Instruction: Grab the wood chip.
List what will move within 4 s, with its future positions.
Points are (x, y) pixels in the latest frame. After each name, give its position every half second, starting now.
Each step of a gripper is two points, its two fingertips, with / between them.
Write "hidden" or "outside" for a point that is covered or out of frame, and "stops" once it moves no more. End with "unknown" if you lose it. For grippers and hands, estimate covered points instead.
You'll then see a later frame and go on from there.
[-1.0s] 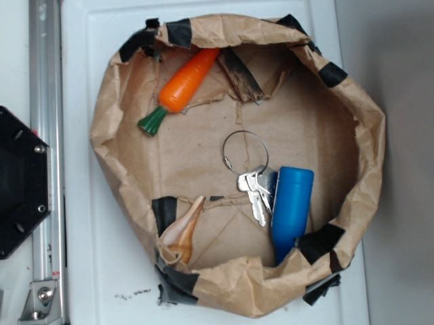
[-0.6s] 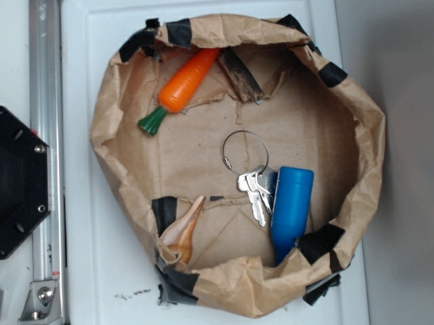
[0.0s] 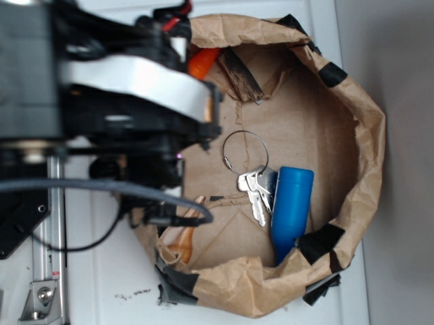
dark wood chip: (241, 74) hidden hidden hidden hidden hidden hidden hidden (212, 99)
orange toy carrot: (182, 88) hidden (182, 88) (182, 88) (182, 87) (180, 89) (177, 90) (174, 91) (182, 114)
brown paper bag: (237, 164) (237, 164) (236, 162) (234, 158) (232, 156) (237, 159) (236, 159) (236, 160) (237, 164)
black robot gripper: (155, 181)/(161, 73) (194, 168)/(216, 80) (215, 145)/(241, 73) (231, 123)/(253, 52) (236, 120)/(256, 49) (215, 123)/(244, 57) (211, 120)/(237, 62) (207, 117)/(231, 66) (218, 114)/(223, 85)

